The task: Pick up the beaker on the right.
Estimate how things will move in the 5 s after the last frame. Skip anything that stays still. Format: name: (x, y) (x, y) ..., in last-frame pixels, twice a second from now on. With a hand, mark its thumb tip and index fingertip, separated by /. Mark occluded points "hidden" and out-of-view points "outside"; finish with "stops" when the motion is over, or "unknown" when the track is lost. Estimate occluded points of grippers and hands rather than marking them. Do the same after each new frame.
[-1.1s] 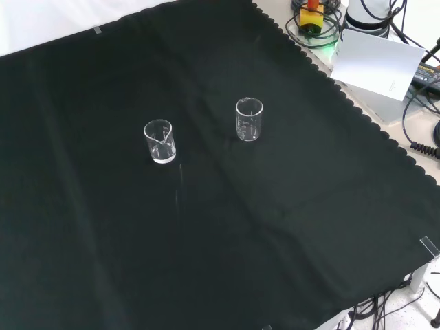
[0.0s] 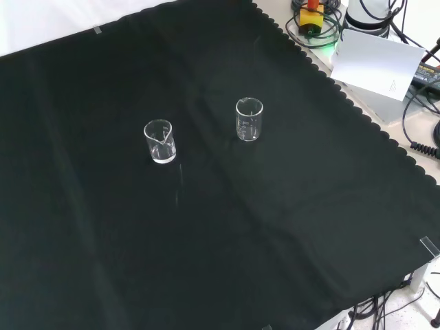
white and black robot hand: outside outside (193, 22)/(148, 12) (191, 37)/(146, 27) (186, 62)/(141, 51) (184, 74)/(138, 65) (181, 94)/(135, 89) (181, 109)/(134, 107) (183, 119)/(134, 118) (185, 128)/(135, 128) (185, 132)/(134, 133)

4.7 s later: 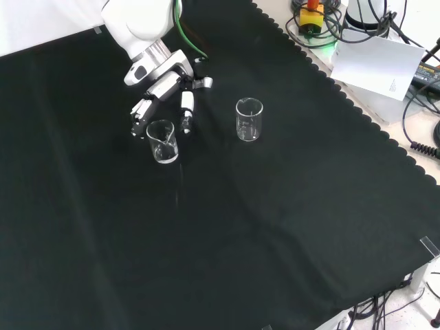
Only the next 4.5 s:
clear glass beaker with liquid: (162, 142) (162, 142) (162, 142) (162, 142) (162, 142) (162, 142) (163, 142) (163, 143) (165, 136) (163, 112)
white and black robot hand: (186, 132)/(135, 133) (184, 133)/(134, 133) (182, 134)/(134, 134) (183, 138)/(134, 138) (181, 139)/(135, 139) (182, 141)/(136, 142) (182, 143)/(138, 145) (181, 145)/(142, 147) (183, 138)/(145, 139) (182, 117)/(140, 113)

